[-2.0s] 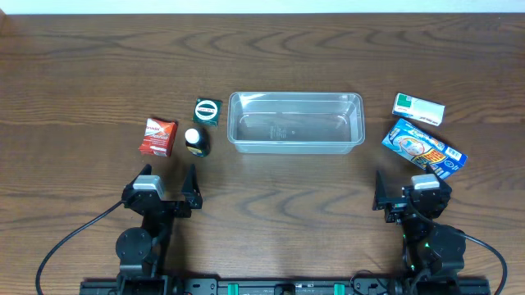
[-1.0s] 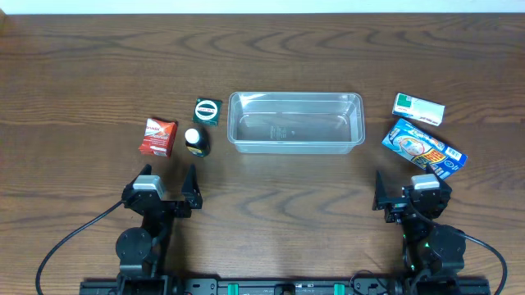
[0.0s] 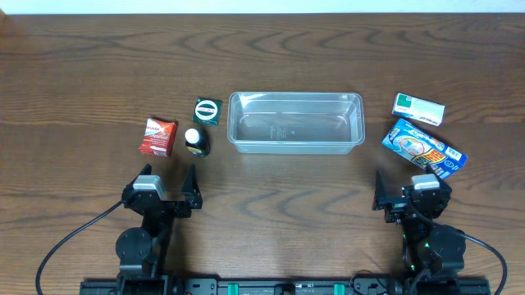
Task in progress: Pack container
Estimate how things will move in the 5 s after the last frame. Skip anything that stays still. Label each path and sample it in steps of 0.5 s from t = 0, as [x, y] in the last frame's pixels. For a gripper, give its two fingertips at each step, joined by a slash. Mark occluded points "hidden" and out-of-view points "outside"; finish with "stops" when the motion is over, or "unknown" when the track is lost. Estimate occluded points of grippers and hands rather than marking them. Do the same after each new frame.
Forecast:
blue printed box: [424, 149] [424, 149] [424, 149] [424, 149] [424, 149] [424, 149] [424, 149] [424, 149] [422, 152] [419, 158] [413, 144]
robot's right gripper: [379, 172]/[425, 167] [375, 170]/[421, 163] [385, 141]/[436, 131] [382, 116]/[430, 104] [428, 120]/[481, 109] [417, 126]/[459, 119] [412, 134]/[443, 129] [408, 142]/[437, 138] [405, 150]/[428, 148] [414, 148]/[419, 148] [427, 142]/[427, 142]

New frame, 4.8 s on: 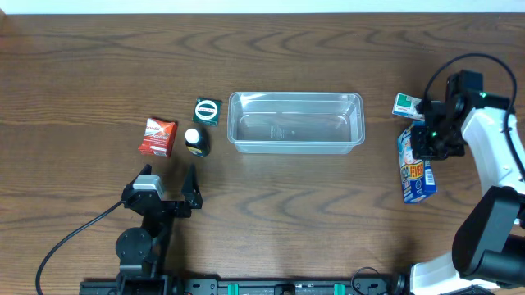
blue printed box: [417, 162] [408, 116] hidden hidden hidden hidden [316, 121] stops
robot's right gripper: [418, 153]/[418, 153] [427, 110]/[427, 110] [335, 97]/[335, 97] [315, 98]/[315, 98] [311, 102]/[311, 102] [312, 113]/[312, 113] [313, 115]/[313, 115] [312, 118]/[312, 118] [314, 118]/[314, 118] [313, 119]/[313, 119] [315, 129]/[314, 116]

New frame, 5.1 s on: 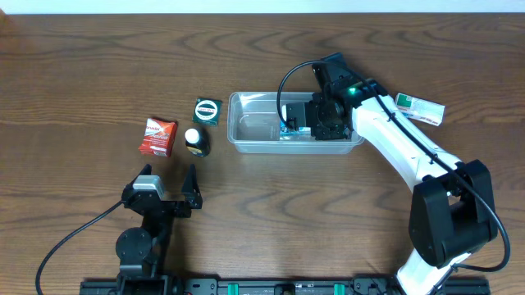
robot's right gripper: [315, 129]/[314, 116] [311, 135]/[310, 121] [311, 135]/[312, 119] [309, 126]/[309, 126] [308, 125]/[308, 125] [309, 137]/[309, 137] [315, 138]/[315, 138] [316, 131]/[316, 131] [347, 95]/[355, 94] [404, 88]/[433, 93] [407, 84]/[442, 107]

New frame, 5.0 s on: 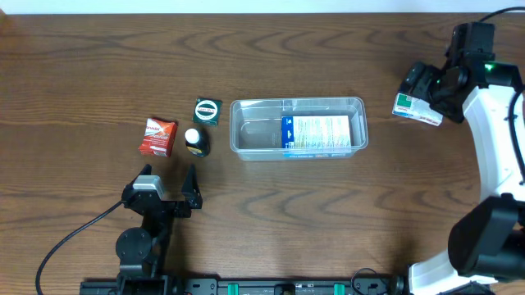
white and green box: [418, 109] [418, 109] [418, 109] [418, 109] [419, 111] [420, 114] [423, 117] [428, 121] [429, 123] [427, 118] [412, 104]
robot's right gripper: [407, 84]/[442, 107] [413, 84]/[438, 116] [415, 86]/[423, 122] [418, 93]/[423, 126] [415, 101]/[421, 130] [416, 108]/[426, 134] [419, 112]/[440, 142] [416, 121]/[436, 139] [414, 124]/[438, 137] [417, 122]/[432, 129] [407, 98]/[422, 104]

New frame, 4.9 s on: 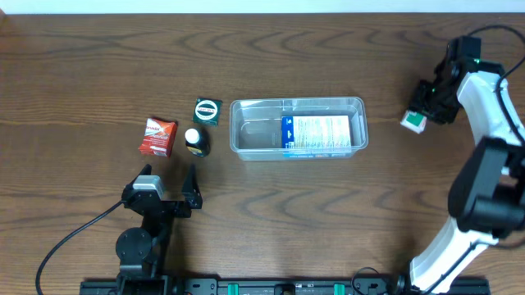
white and green box: [422, 107] [369, 96] hidden hidden hidden hidden [321, 138] stops
robot's right gripper: [409, 108]/[424, 115] [356, 87]/[373, 90] [324, 107]/[337, 111] [333, 125]/[342, 134] [325, 125]/[330, 139] [318, 126]/[322, 141] [319, 125]/[324, 142] [317, 116]/[324, 139] [330, 76]/[366, 101] [473, 96]/[514, 132] [491, 105]/outside

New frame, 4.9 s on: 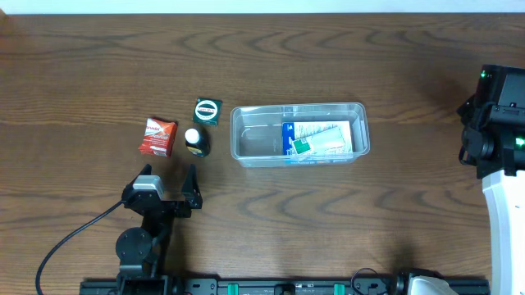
small red box: [158, 137] [158, 137] [158, 137] [158, 137] [158, 137] [158, 137] [159, 137] [158, 129] [155, 91] [238, 88] [278, 112]
robot's left gripper: [151, 166]/[191, 166] [149, 159]/[193, 162] [134, 98]/[183, 105] [116, 107]/[158, 105] [134, 127]/[171, 125] [144, 143]/[178, 140] [150, 142]/[174, 140] [149, 142]/[171, 138] [151, 95]/[174, 89] [248, 88]/[269, 90] [269, 116]/[293, 118]

